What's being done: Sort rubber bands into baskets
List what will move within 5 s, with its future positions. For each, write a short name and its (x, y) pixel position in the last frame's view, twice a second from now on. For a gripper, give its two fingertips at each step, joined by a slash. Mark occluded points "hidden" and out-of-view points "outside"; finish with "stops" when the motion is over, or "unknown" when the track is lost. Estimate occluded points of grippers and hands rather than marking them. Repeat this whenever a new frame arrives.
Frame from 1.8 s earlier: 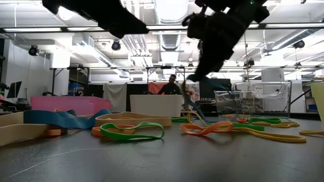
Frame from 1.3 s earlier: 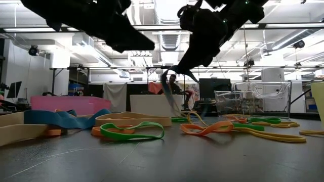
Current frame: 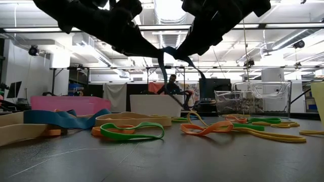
blue rubber band: (182, 78) (159, 85) (113, 79) hidden hidden hidden hidden hidden hidden hidden hidden
tan rubber band: (133, 120) (133, 120) (133, 120) (133, 120) (133, 120) (133, 120) (133, 120) (133, 120) (133, 120) (133, 121) (134, 111)
left gripper: (163, 52)/(160, 57) (151, 59)/(149, 63) (114, 56)/(112, 58) (100, 63)/(98, 64) (94, 73)/(91, 74) (92, 81)/(89, 81) (110, 77)/(107, 78) (128, 73)/(126, 74) (134, 96)/(131, 98) (134, 116)/(131, 118) (135, 98)/(132, 100)
right gripper: (173, 54)/(175, 59) (171, 54)/(174, 60) (170, 53)/(173, 60) (170, 54)/(173, 62) (171, 56)/(174, 63) (173, 59)/(176, 65) (181, 62)/(184, 67) (188, 65)/(191, 68) (198, 60)/(201, 64) (204, 57)/(207, 61) (203, 57)/(206, 61)

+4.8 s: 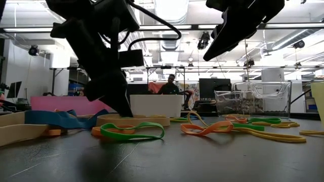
tan rubber band: (133, 121) (136, 95) (65, 38) (9, 30) hidden hidden hidden hidden hidden hidden hidden
left gripper: (133, 118)/(130, 119) (139, 69)/(135, 72) (97, 24)/(91, 25) outside outside outside outside outside outside outside outside
right gripper: (204, 57)/(207, 61) (202, 58)/(205, 61) (199, 55)/(202, 59) (197, 53)/(199, 57) (198, 56)/(200, 60) (199, 59)/(202, 63) (199, 60)/(202, 64) (199, 61)/(202, 65) (199, 61)/(202, 65) (201, 61)/(204, 65) (209, 60)/(212, 64)

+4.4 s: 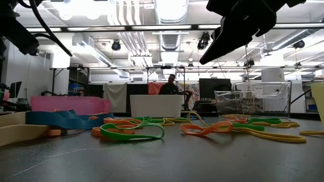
green rubber band: (264, 121) (264, 121) (264, 121) (264, 121) (264, 121) (264, 121) (264, 121) (260, 117) (244, 100) hidden hidden
orange rubber band: (236, 119) (236, 119) (236, 119) (236, 119) (236, 119) (236, 119) (236, 119) (234, 119) (228, 116) (226, 118) (225, 119)
left gripper: outside outside (117, 39)/(113, 40) (125, 60)/(122, 61) (130, 65)/(127, 67) (133, 62)/(130, 65) (134, 62)/(131, 64) (134, 62)/(132, 64) (132, 59)/(129, 61) (124, 47)/(121, 49) (116, 35)/(113, 36)
right gripper: (199, 61)/(202, 65) (208, 60)/(211, 64) (216, 60)/(219, 63) (213, 65)/(216, 68) (240, 81)/(243, 83) (262, 95)/(268, 98) (267, 120)/(273, 120) (263, 114)/(266, 115) (248, 90)/(251, 91) outside outside

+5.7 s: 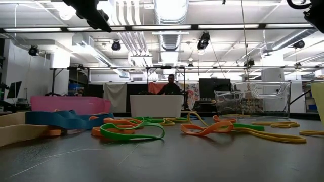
orange rubber band: (224, 120) (224, 120) (224, 120) (224, 120) (224, 120) (224, 120) (213, 115) (192, 82) (172, 61) (159, 66) (152, 59)
left gripper: (112, 30)/(110, 32) (125, 32)/(123, 35) (134, 40)/(132, 43) (136, 40)/(134, 42) (137, 42)/(135, 45) (138, 45)/(137, 48) (140, 52)/(138, 55) (133, 54)/(132, 56) (126, 52)/(125, 54) (124, 47)/(122, 50) (126, 45)/(124, 48)
right gripper: outside (287, 54)/(292, 62) (219, 72)/(222, 74) (211, 100)/(219, 100) (211, 108)/(219, 108) (211, 111)/(219, 112) (212, 117)/(216, 117) (191, 82)/(193, 84) (170, 60)/(172, 62) (158, 65)/(160, 67) (151, 57)/(153, 59)

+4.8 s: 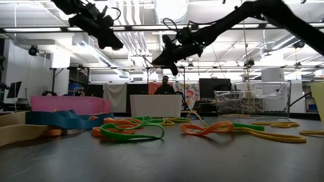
orange rubber band: (153, 64) (158, 55) (182, 55) (182, 65) (189, 105) (191, 117) stops
left gripper: (124, 45)/(121, 48) (128, 43)/(126, 46) (130, 36)/(128, 39) (130, 37)/(129, 40) (132, 34)/(131, 36) (133, 34)/(131, 37) (133, 37)/(131, 40) (133, 40)/(132, 43) stops
right gripper: (151, 62)/(153, 64) (156, 53)/(158, 55) (178, 54)/(181, 56) (180, 64)/(184, 65) (190, 102)/(193, 103) (183, 100)/(187, 100) (161, 77)/(164, 78) (154, 95)/(158, 96) (154, 104)/(158, 105) (152, 103)/(155, 105) (149, 102)/(152, 104)

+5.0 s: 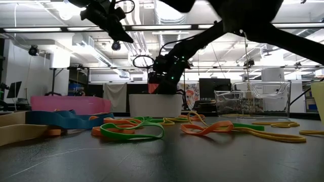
white plastic basket: (155, 106) (155, 106) (155, 106) (157, 104) (158, 103) (158, 101) (155, 86) (166, 67) (172, 53) (173, 42) (172, 29)
left gripper: (134, 40)/(132, 43) (134, 40)/(132, 43) (134, 40)/(132, 43) (135, 42)/(134, 44) (137, 43)/(135, 45) (139, 44)/(137, 47) (138, 46)/(136, 48) (140, 36)/(139, 38) stops
right gripper: (149, 102)/(152, 104) (165, 96)/(169, 97) (180, 89)/(185, 90) (176, 89)/(180, 91) (171, 89)/(174, 91) (166, 86)/(168, 88) (168, 72)/(170, 74) (181, 54)/(183, 56) (186, 40)/(188, 42) (185, 33)/(187, 36) (186, 24)/(188, 27)

